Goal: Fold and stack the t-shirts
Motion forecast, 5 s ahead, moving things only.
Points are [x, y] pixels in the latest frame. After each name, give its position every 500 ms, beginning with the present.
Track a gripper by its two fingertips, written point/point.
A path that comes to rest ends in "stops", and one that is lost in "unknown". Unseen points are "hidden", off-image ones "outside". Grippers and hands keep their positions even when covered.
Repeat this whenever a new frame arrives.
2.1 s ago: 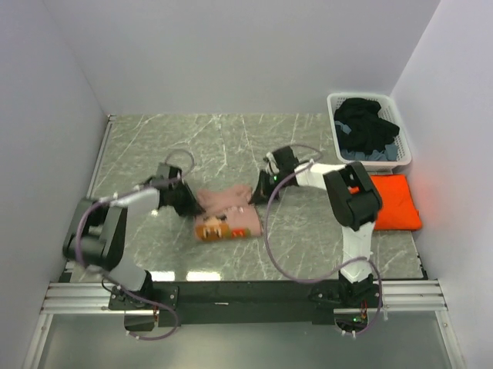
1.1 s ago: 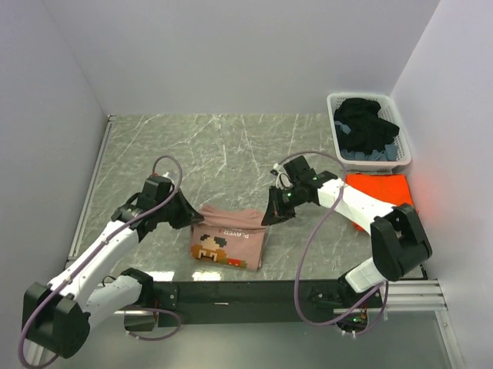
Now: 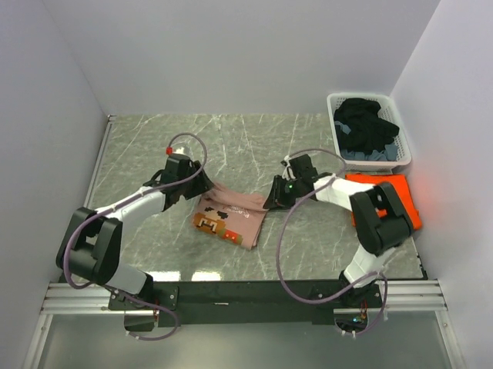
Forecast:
pink printed t-shirt: [230, 217] [230, 217] [231, 215] [231, 208] [231, 204] [231, 199] [232, 197] [230, 198] [226, 207] stops
robot's left gripper: [202, 190]/[214, 185] [208, 191]/[221, 189] [219, 187]/[227, 185] [215, 180]/[229, 176] [218, 175]/[224, 173] [212, 170]/[218, 167] [197, 163]/[210, 155] [209, 199]/[210, 198] [207, 217]/[209, 215] [185, 194]/[192, 188] [190, 195]/[190, 195]
robot's right gripper: [264, 207]/[268, 208] [257, 203]/[262, 202] [252, 204]/[256, 205] [257, 188]/[260, 190] [251, 188]/[253, 190] [257, 185]/[259, 188] [257, 174]/[259, 176] [233, 214]/[236, 217] [254, 208]/[257, 210] [253, 180]/[255, 181] [249, 182]/[252, 184]

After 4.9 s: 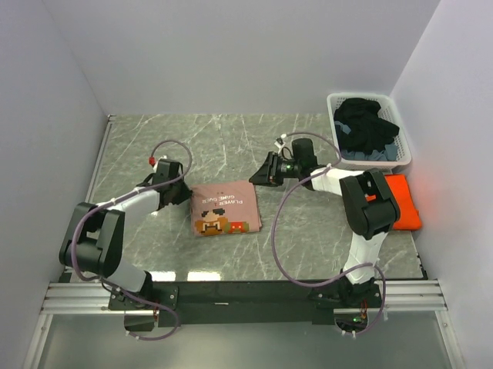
robot's left gripper: [190, 196]/[192, 194] [183, 196]/[187, 192] [175, 174]/[187, 164] [190, 191]/[196, 184] [184, 187]/[192, 176] [195, 224]/[195, 223] [185, 230]/[186, 228] [197, 213]/[210, 205] [252, 212]/[266, 218] [247, 219]/[259, 226] [246, 221]/[254, 226]
robot's right gripper: [249, 180]/[252, 182] [249, 186]/[252, 188] [240, 175]/[243, 177] [234, 180]/[237, 183] [240, 178]/[242, 181] [232, 212]/[234, 214] [246, 215]/[247, 218] [276, 197]/[288, 202] [295, 214]/[311, 219] [297, 214]/[312, 220] [294, 215]/[307, 222]

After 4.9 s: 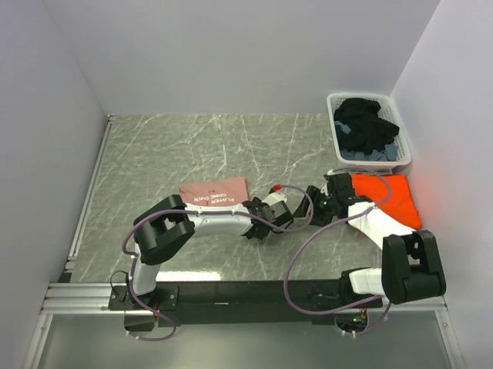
pink printed t-shirt: [216, 205] [217, 206] [220, 208] [224, 210] [256, 202] [309, 196] [341, 195] [360, 193] [368, 193] [375, 194] [381, 195]
robot's left gripper: [245, 220]/[256, 227] [248, 224]/[248, 224] [250, 224]/[250, 224] [246, 221]/[261, 229] [222, 185]/[248, 192] [164, 189]/[191, 186] [160, 187]/[186, 182] stops
robot's right gripper: [294, 215]/[308, 221] [279, 209]/[291, 219] [241, 201]/[249, 212] [241, 217]/[241, 217] [274, 207]/[274, 207] [329, 197]/[329, 197] [358, 194]/[358, 194] [381, 185]/[381, 185] [395, 190]/[395, 190] [401, 196]/[401, 196] [406, 199]/[406, 199]

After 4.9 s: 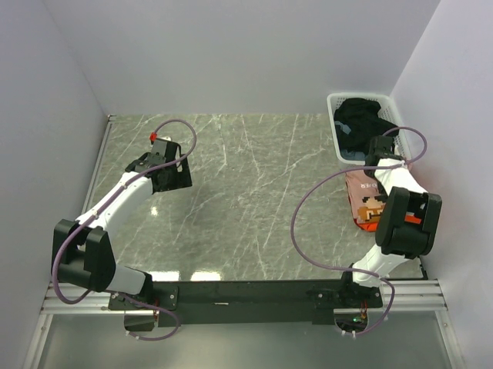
robot's left gripper: [160, 188]/[186, 184] [160, 188]/[186, 184] [160, 188]/[186, 184] [160, 188]/[186, 183] [160, 188]/[186, 183] [160, 187]/[186, 182] [160, 187]/[186, 183] [161, 187]/[187, 183] [160, 187]/[186, 183] [157, 181]/[183, 175] [113, 183]/[139, 168]
robot's right gripper: [404, 198]/[404, 198] [409, 201]/[423, 200] [387, 180]/[403, 183] [352, 206]/[366, 206] [359, 213]/[366, 212] [364, 209]/[364, 209] [356, 213]/[363, 212] [353, 177]/[359, 179] [351, 200]/[353, 202] [362, 171]/[375, 179] [372, 192]/[396, 203]

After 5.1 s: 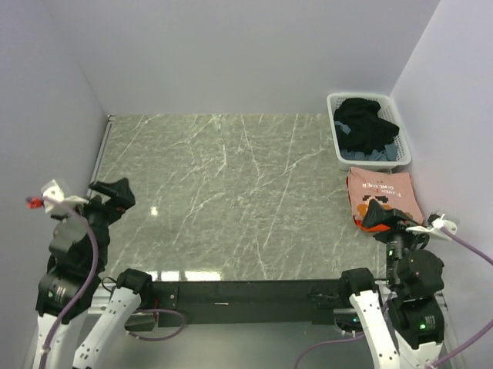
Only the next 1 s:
robot's left gripper: [101, 194]/[126, 177] [102, 206]/[123, 189] [107, 198]/[130, 182]
robot's right gripper: [373, 198]/[397, 208] [364, 199]/[389, 209] [363, 199]/[388, 208]

